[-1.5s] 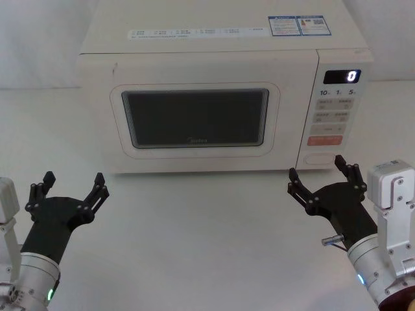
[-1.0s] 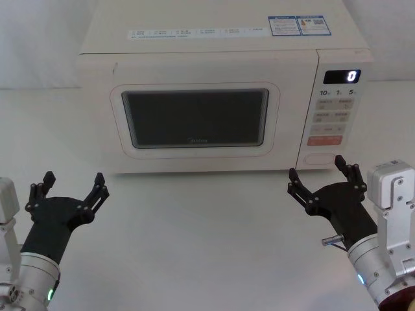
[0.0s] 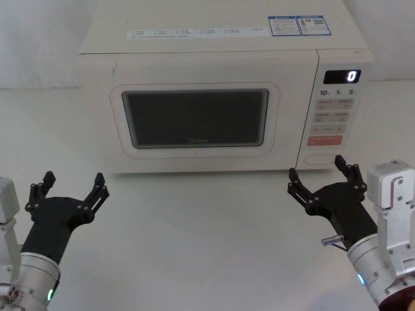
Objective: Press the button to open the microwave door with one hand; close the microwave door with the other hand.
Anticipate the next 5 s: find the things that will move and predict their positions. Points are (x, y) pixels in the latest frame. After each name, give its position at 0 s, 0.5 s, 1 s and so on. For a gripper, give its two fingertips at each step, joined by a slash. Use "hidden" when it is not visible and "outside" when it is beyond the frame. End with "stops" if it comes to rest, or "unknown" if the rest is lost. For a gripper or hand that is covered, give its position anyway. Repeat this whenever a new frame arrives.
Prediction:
right gripper: (292, 170)/(338, 157) (299, 168)/(332, 159) (305, 166)/(326, 160) (313, 166)/(320, 164) (314, 167)/(320, 165) (314, 166)/(320, 164) (321, 159)/(326, 157) (336, 145)/(341, 143) (343, 144)/(348, 142) (337, 154)/(341, 153) (330, 162)/(335, 160)

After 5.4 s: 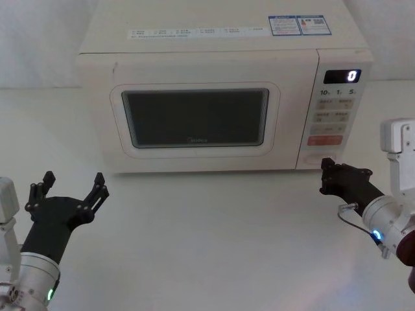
white microwave door: (200, 111) (200, 111) (200, 111) (200, 111) (200, 111) (200, 111) (199, 110) (192, 132) (184, 154) (176, 176) (150, 184)
right gripper: (324, 161)/(329, 159) (322, 161)/(327, 160) (326, 161)/(330, 160) (324, 160)/(328, 159) (321, 157)/(326, 156) (319, 157)/(324, 156) (318, 155)/(323, 154) (318, 155)/(323, 154) (318, 155)/(323, 154) (318, 155)/(323, 154) (322, 156)/(327, 155)

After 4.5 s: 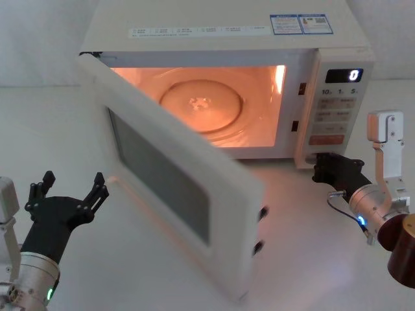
white microwave door: (176, 176) (150, 184) (124, 193) (108, 198) stops
right gripper: (318, 155)/(323, 154) (322, 156)/(327, 155) (326, 157)/(331, 156) (336, 155)/(341, 154) (355, 149)/(360, 148) (374, 143)/(379, 142) (372, 141)/(387, 139) (365, 140)/(391, 137) (357, 142)/(399, 136) stops

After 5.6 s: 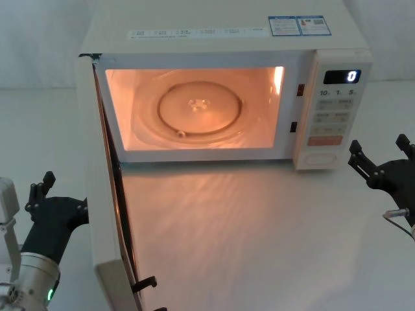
white microwave door: (108, 198) (108, 198) (108, 198) (108, 198) (108, 198) (108, 198) (137, 181) (175, 159) (201, 137) (204, 126) (204, 124)
left gripper: (50, 174)/(99, 175) (59, 174)/(90, 175) (67, 174)/(81, 175) (70, 176)/(77, 176) (68, 173)/(73, 173) (40, 153)/(45, 154) (77, 142)/(82, 144) (132, 134)/(136, 137) (176, 126)/(181, 129) (216, 117)/(220, 120) (254, 100)/(259, 104)

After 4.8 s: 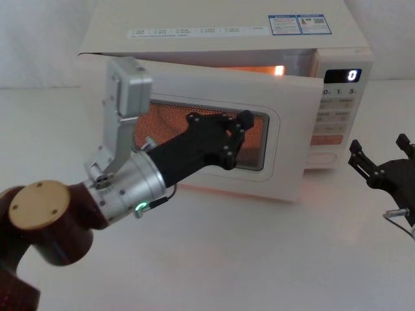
white microwave door: (204, 124) (204, 124) (204, 124) (204, 124) (204, 124) (204, 124) (204, 124) (203, 121) (201, 114) (198, 111) (199, 111)
left gripper: (247, 112)/(252, 116) (265, 83)/(270, 87) (282, 55)/(287, 59) (285, 45)/(290, 50) (256, 87)/(261, 91) (269, 93)/(273, 97) (280, 90)/(285, 94) (285, 83)/(289, 87) (288, 71)/(292, 74) (283, 64)/(287, 67) (267, 73)/(271, 76)

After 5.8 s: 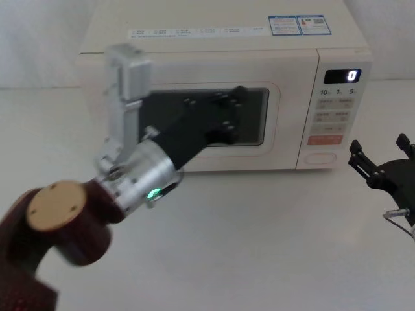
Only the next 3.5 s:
left gripper: (241, 87)/(245, 91) (176, 104)/(180, 106) (111, 120)/(116, 122) (46, 137)/(51, 137) (54, 152)/(59, 152) (62, 167)/(67, 167) (60, 165)/(70, 165) (51, 162)/(81, 163)

